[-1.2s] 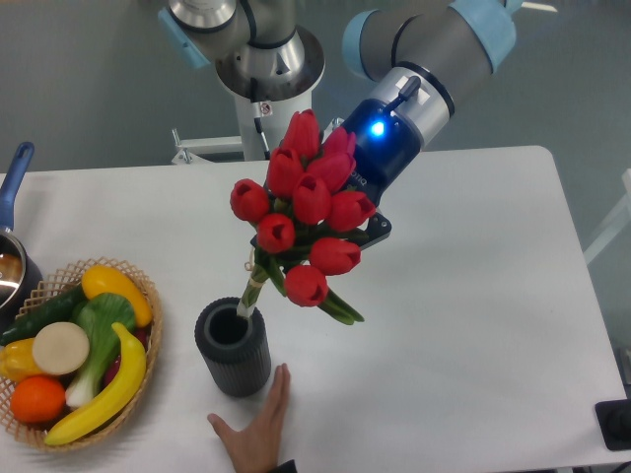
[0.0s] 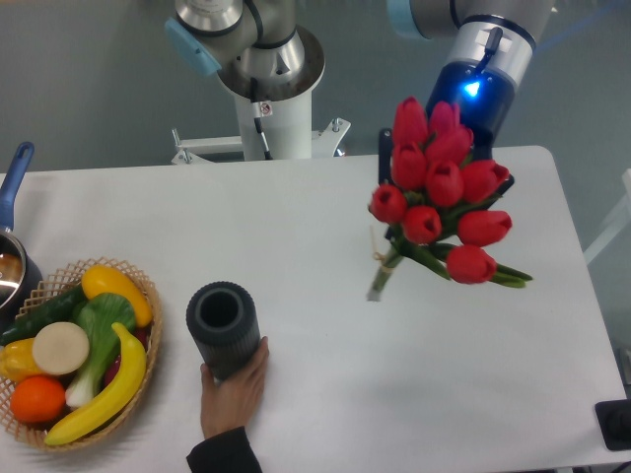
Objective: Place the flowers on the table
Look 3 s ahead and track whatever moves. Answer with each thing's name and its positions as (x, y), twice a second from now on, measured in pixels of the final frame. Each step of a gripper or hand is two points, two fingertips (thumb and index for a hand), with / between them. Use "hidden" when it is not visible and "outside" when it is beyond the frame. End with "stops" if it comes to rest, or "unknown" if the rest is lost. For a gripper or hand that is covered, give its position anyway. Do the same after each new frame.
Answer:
red tulip bouquet: (442, 200) (459, 229) (451, 254) (445, 273) (437, 288) (432, 299) (432, 299)
dark gray ribbed vase: (224, 329) (225, 318) (250, 308) (257, 315) stops
human hand: (204, 366)/(265, 338) (207, 356)/(265, 326) (233, 355)/(292, 311) (258, 392)/(305, 350) outside outside outside
gripper: (430, 252)/(390, 236) (465, 251)/(429, 246) (461, 249)/(431, 245) (457, 260)/(431, 256) (447, 274)/(423, 269) (467, 285)/(417, 275) (500, 280)/(438, 274)

